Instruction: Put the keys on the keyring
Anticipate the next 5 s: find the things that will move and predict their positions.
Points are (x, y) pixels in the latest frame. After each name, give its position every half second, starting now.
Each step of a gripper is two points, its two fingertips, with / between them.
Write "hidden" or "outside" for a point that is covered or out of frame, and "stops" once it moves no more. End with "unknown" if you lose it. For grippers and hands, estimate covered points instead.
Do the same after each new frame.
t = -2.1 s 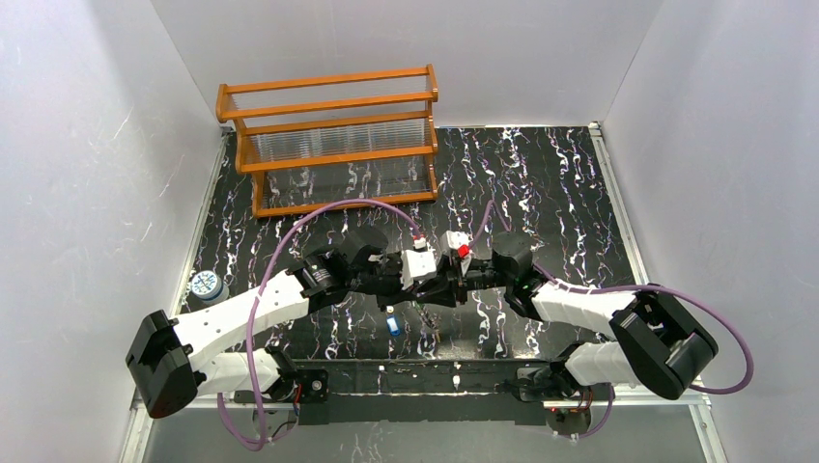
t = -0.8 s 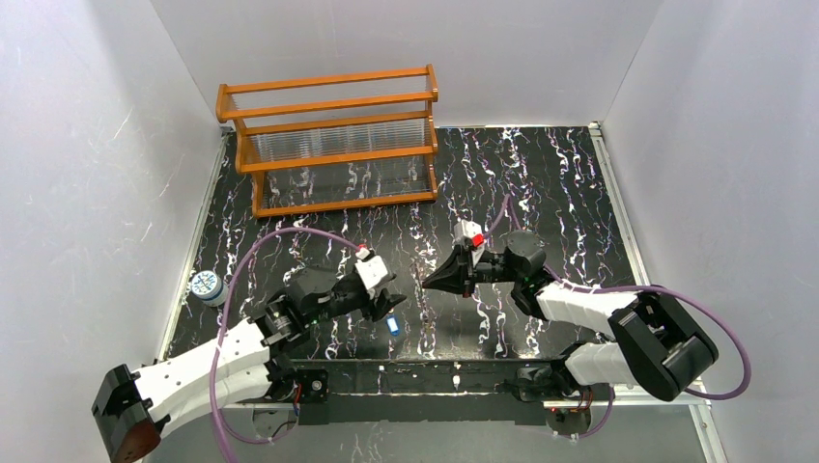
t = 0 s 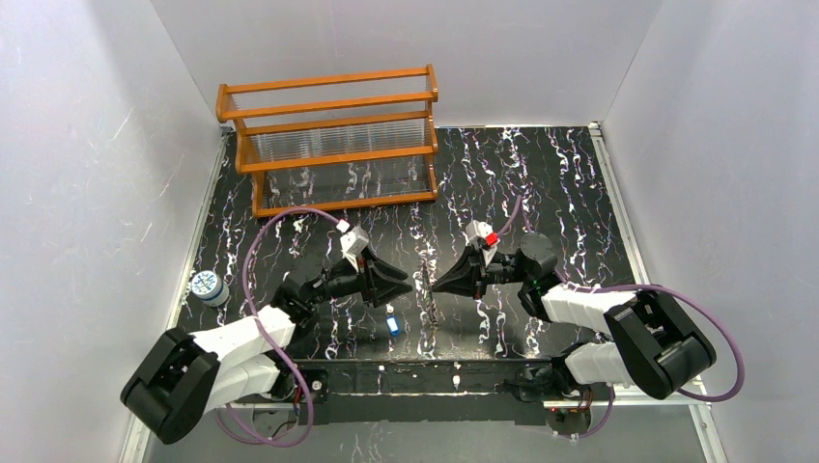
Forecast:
robot's left gripper: (408, 276)/(412, 285) (420, 286)/(421, 294) (424, 289)/(425, 295) (425, 290)/(426, 293) (425, 290)/(425, 291) (427, 293)/(427, 294) (421, 280)/(425, 292) (425, 293)/(426, 295) (426, 288)/(428, 301) (428, 293)/(428, 295) (429, 291)/(429, 293)

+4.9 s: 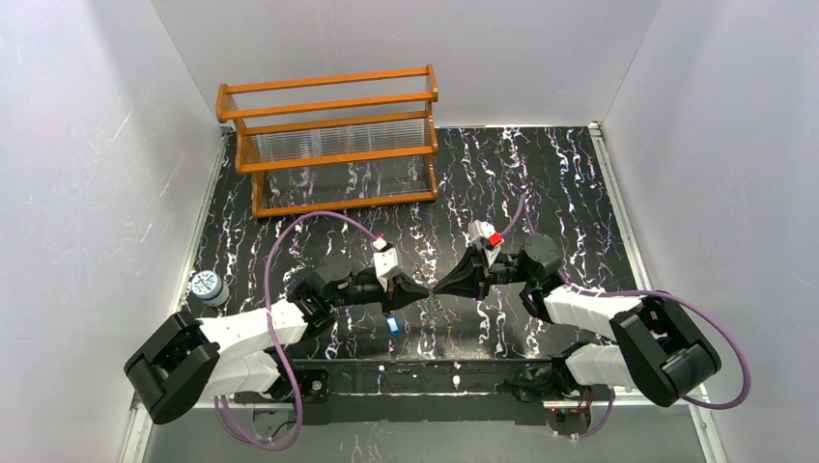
key with yellow tag: (444, 331) (443, 330) (433, 330) (443, 332) (439, 333) (442, 329) (433, 324) (425, 325) stops
robot's left gripper: (429, 291)/(429, 293) (424, 278)/(428, 293) (426, 284)/(429, 292) (428, 283)/(431, 293) (430, 282)/(433, 292) (431, 286)/(432, 288) (424, 280)/(425, 281) (414, 287)/(415, 289) (415, 287)/(416, 288) (403, 274)/(409, 289) (411, 277)/(415, 287)
robot's right gripper: (432, 288)/(432, 288) (432, 287)/(432, 287) (432, 287)/(432, 287) (432, 288)/(432, 288) (432, 287)/(432, 287) (432, 289)/(432, 285) (430, 280)/(429, 264) (420, 288)/(419, 277) stops

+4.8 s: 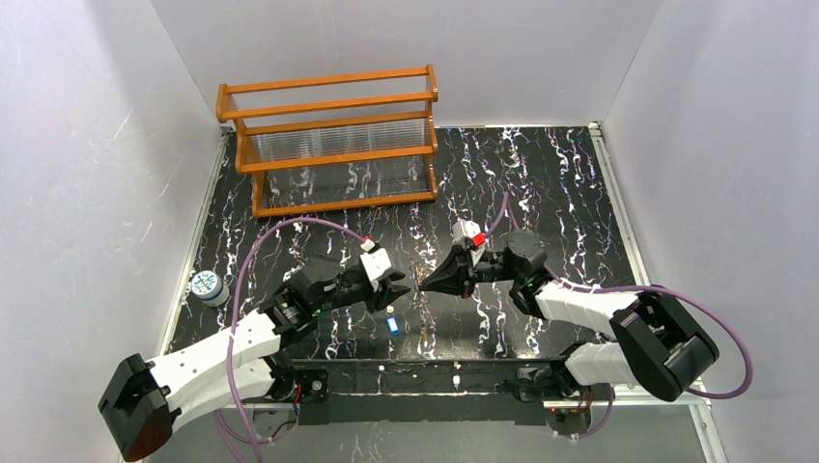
key with yellow tag: (424, 330) (419, 326) (415, 322) (409, 316) (401, 311) stops
key with green tag: hidden hidden hidden (422, 290) (412, 272) stops
robot's left gripper: (406, 276)/(411, 287) (414, 275)/(421, 290) (378, 256)/(404, 283) (365, 255)/(399, 271) (352, 265)/(389, 269) (349, 267)/(383, 263) (359, 278)/(389, 274) stops
robot's right gripper: (419, 285)/(419, 285) (419, 282)/(419, 282) (433, 285)/(433, 285) (422, 271)/(422, 271) (421, 260)/(438, 239) (444, 221)/(473, 218) (430, 250)/(441, 251) (426, 259)/(431, 259) (424, 260)/(430, 260) (420, 260)/(426, 260) (417, 260)/(423, 259)

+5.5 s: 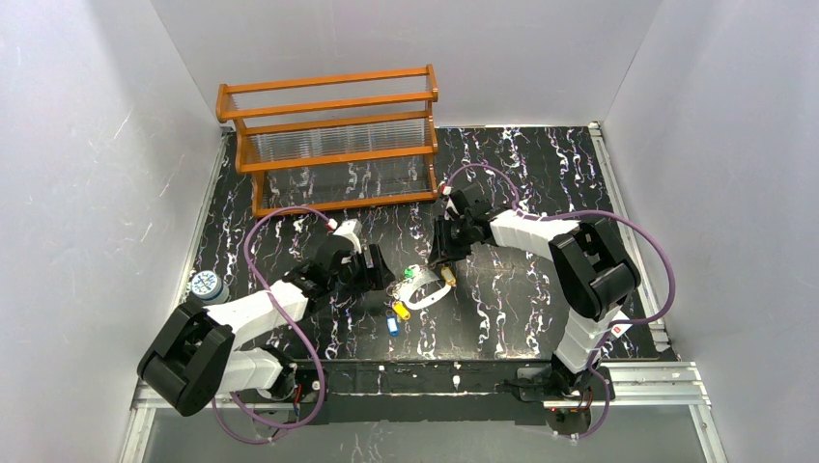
large metal keyring: (425, 287) (424, 287) (424, 288) (424, 288) (423, 288) (422, 289) (420, 283) (418, 273) (416, 263) (417, 269) (423, 282)
key with yellow tag: (401, 311) (401, 311) (401, 311) (401, 311) (400, 311) (400, 314) (401, 309) (405, 300) (409, 291) (415, 302) (425, 318)
key with green tag: (409, 272) (409, 273) (408, 274) (408, 274) (407, 274) (405, 276) (405, 275) (405, 272) (405, 269) (410, 283) (420, 300)
robot's left gripper: (367, 279)/(393, 275) (368, 278)/(393, 275) (368, 279)/(393, 275) (368, 279)/(393, 275) (368, 279)/(393, 276) (367, 279)/(393, 276) (367, 278)/(393, 275) (368, 274)/(393, 271) (379, 244)/(403, 251) (400, 237)/(410, 251) (417, 265)/(420, 274)
robot's right gripper: (429, 262)/(436, 262) (429, 262)/(436, 262) (425, 260)/(431, 261) (427, 261)/(432, 261) (426, 264)/(429, 264) (422, 265)/(423, 265) (418, 262)/(420, 263) (419, 264)/(419, 264) (421, 239)/(421, 239) (422, 253)/(422, 253) (425, 268)/(425, 268)

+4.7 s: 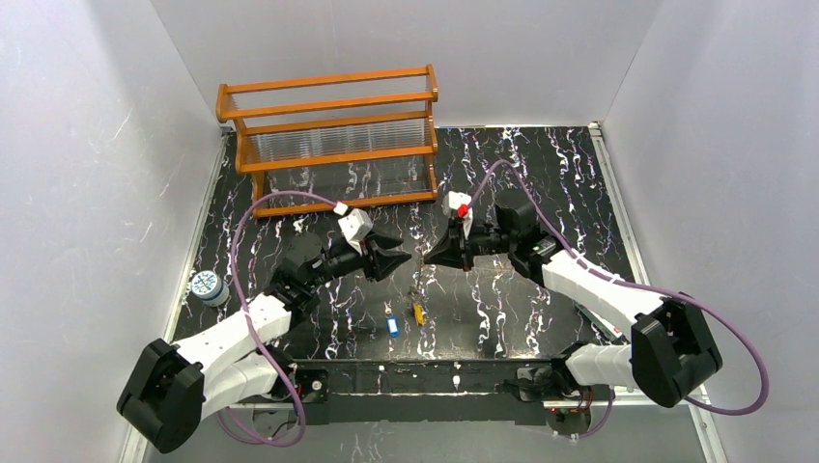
large metal keyring: (418, 276) (426, 285) (427, 288) (424, 287) (423, 285) (422, 283) (421, 280) (416, 293) stops
key with yellow tag: (418, 313) (429, 320) (432, 323) (425, 324) (423, 326) (421, 328) (420, 330) (425, 335) stops
key with green tag: (413, 295) (425, 302) (428, 304) (423, 304) (418, 305) (415, 306) (411, 307) (407, 317) stops
robot's left gripper: (404, 242)/(411, 253) (422, 273)/(424, 283) (422, 275)/(424, 282) (424, 269)/(426, 275) (422, 275)/(423, 277) (413, 277)/(413, 279) (419, 267)/(420, 268) (418, 277)/(419, 278) (418, 282)/(419, 284) stops
robot's right gripper: (423, 259)/(423, 259) (425, 269)/(425, 269) (425, 269)/(425, 269) (425, 273)/(425, 273) (425, 274)/(425, 259) (427, 282)/(427, 270) (428, 277)/(431, 266) (430, 282)/(432, 274) (428, 290)/(429, 277) (426, 290)/(426, 278) (423, 290)/(423, 285)

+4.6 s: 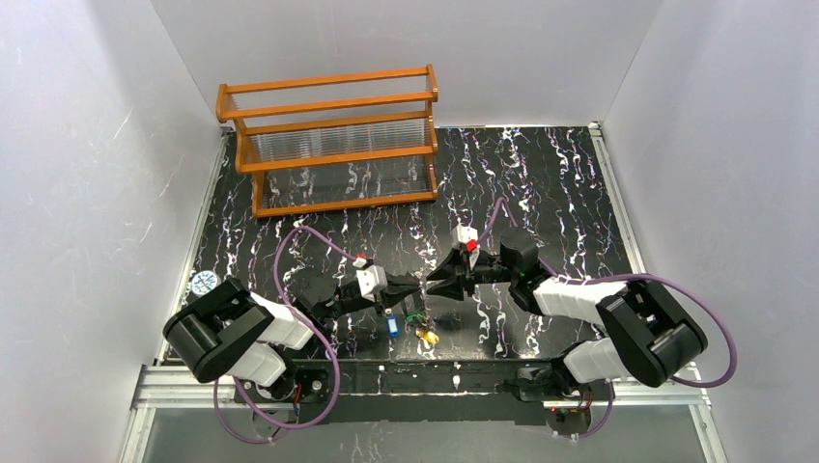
robot's left gripper: (421, 285)/(421, 286) (421, 285)/(422, 287) (417, 276)/(423, 291) (396, 256)/(412, 276) (403, 278)/(411, 298) (397, 273)/(410, 297) (379, 270)/(402, 285) (388, 273)/(412, 280) (410, 280)/(426, 282) (424, 278)/(436, 278) (435, 281)/(444, 283)
robot's right gripper: (426, 290)/(426, 278) (423, 291)/(423, 285) (420, 287)/(420, 287) (426, 284)/(426, 284) (424, 293)/(424, 293) (429, 297)/(436, 270) (430, 246)/(458, 236) (441, 262)/(460, 263) (441, 279)/(447, 281) (441, 279)/(448, 281) (454, 269)/(461, 272)

